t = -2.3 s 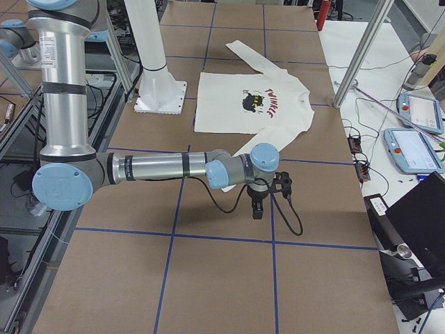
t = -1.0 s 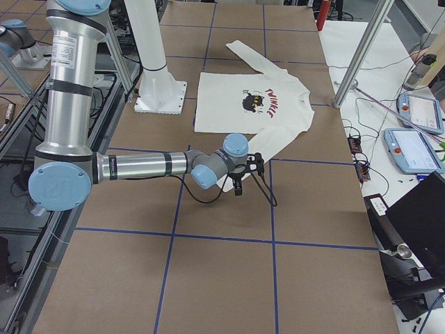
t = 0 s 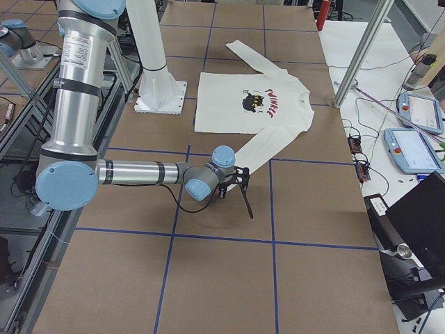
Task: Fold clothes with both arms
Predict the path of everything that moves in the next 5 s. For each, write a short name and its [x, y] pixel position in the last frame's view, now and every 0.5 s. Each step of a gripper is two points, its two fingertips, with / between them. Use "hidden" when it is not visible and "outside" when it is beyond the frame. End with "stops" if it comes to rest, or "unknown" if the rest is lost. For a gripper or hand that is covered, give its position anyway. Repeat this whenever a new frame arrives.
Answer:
robot's left gripper: outside outside outside outside outside outside/[255, 3] [249, 24]/[248, 29] [241, 37]/[240, 41] [238, 40]/[237, 44] stops
robot's right gripper: [224, 185]/[223, 195] [227, 182]/[227, 182] [245, 128]/[245, 129] [264, 75]/[264, 75] [251, 59]/[251, 60] [248, 51]/[246, 62] [251, 57]/[248, 71] [254, 69]/[250, 83] [253, 67]/[249, 81] stops

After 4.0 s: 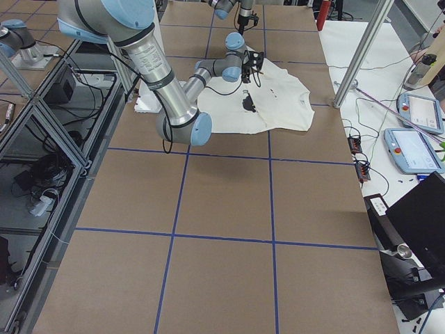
robot's left gripper: [238, 40]/[237, 44] [238, 43]/[237, 44] [237, 42]/[237, 43] [242, 42]/[242, 42] [263, 58]/[263, 58] [258, 102]/[258, 102] [259, 102]/[261, 103] [256, 67]/[259, 67] [252, 57]/[254, 58] stops
robot's right gripper: [253, 67]/[249, 82] [253, 66]/[249, 81] [251, 66]/[248, 81] [253, 74]/[249, 90] [262, 99]/[260, 117] [264, 108]/[262, 128] [262, 109]/[261, 129] [245, 103]/[241, 120] [216, 106]/[210, 119] [202, 117]/[194, 127] [200, 125]/[194, 132]

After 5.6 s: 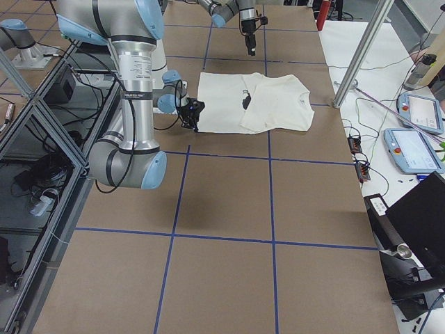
cream long-sleeved shirt: [253, 103] [253, 102] [254, 102] [253, 101] [251, 101] [249, 100] [248, 100] [254, 101] [260, 102] [264, 103] [269, 103]
robot's left gripper: [249, 55]/[252, 56] [222, 64]/[226, 67] [207, 69]/[210, 74] [201, 71]/[204, 76] [201, 74]/[202, 75] [197, 69]/[197, 70] [196, 63]/[196, 63] [222, 64]/[222, 64] [254, 62]/[254, 62] [271, 66]/[271, 66] [276, 70]/[276, 70]
robot's right gripper: [197, 130]/[197, 130] [197, 121]/[196, 121] [196, 119]/[196, 120] [196, 120]/[196, 120] [197, 120]/[196, 120] [189, 115]/[189, 116] [190, 113]/[190, 113] [219, 109]/[219, 109] [257, 118]/[257, 118] [279, 129]/[279, 129] [283, 129]/[283, 130]

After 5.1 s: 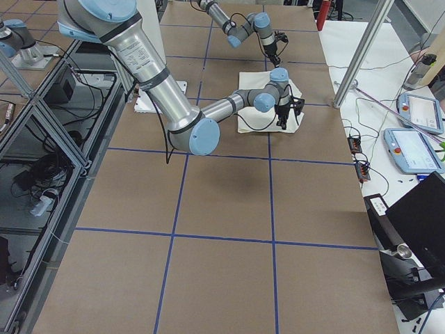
cream long-sleeved shirt: [270, 103] [270, 103] [271, 103] [271, 103] [271, 104] [271, 104] [271, 104] [271, 104] [259, 111] [223, 120] [209, 123]
robot's left gripper: [277, 70]/[277, 70] [278, 69]/[279, 70] [277, 68]/[280, 70] [277, 67]/[281, 69] [277, 65]/[281, 68] [277, 66]/[281, 68] [277, 66]/[281, 68] [277, 66]/[281, 68] [277, 65]/[280, 68] [267, 62]/[270, 63] [248, 65]/[253, 65]
robot's right gripper: [284, 129]/[284, 129] [286, 128]/[286, 129] [288, 126]/[288, 127] [281, 120]/[279, 124] [259, 125]/[253, 133] [251, 122]/[244, 129] [249, 124]/[242, 132] [245, 129]/[244, 131] [230, 125]/[229, 125] [177, 112]/[177, 113] [170, 106]/[166, 112]

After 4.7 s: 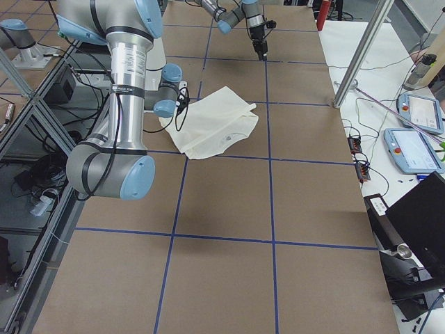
cream long-sleeved shirt: [209, 123] [209, 123] [209, 123] [210, 123] [210, 122] [211, 121] [230, 114] [250, 106] [257, 103] stops
robot's left gripper: [262, 61]/[266, 62] [240, 70]/[245, 71] [221, 84]/[227, 86] [219, 87]/[225, 89] [222, 89]/[225, 90] [232, 86]/[232, 86] [265, 77]/[265, 77] [294, 76]/[295, 77] [280, 64]/[284, 65] [275, 60]/[278, 60] [275, 60]/[278, 60]
robot's right gripper: [165, 111]/[165, 112] [181, 100]/[174, 110] [203, 95]/[193, 108] [210, 95]/[199, 108] [210, 96]/[200, 109] [212, 98]/[201, 111] [214, 93]/[204, 106] [215, 91]/[205, 104] [220, 94]/[211, 106] [218, 99]/[214, 110] [218, 106]/[217, 116]

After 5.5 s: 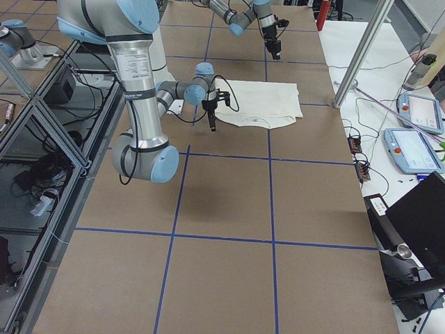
robot's left gripper: [275, 60]/[278, 60] [275, 60]/[278, 60] [275, 60]/[278, 60] [275, 60]/[278, 60] [275, 59]/[278, 60] [274, 59]/[278, 59] [266, 57]/[270, 57] [238, 67]/[241, 67] [216, 79]/[220, 80] [212, 83]/[215, 84] [213, 81]/[214, 81]
robot's right gripper: [213, 120]/[214, 130] [216, 109]/[214, 120] [220, 105]/[211, 116] [219, 108]/[209, 117] [217, 110]/[210, 116] [215, 112]/[215, 112] [217, 106]/[216, 106] [213, 103]/[213, 104] stops

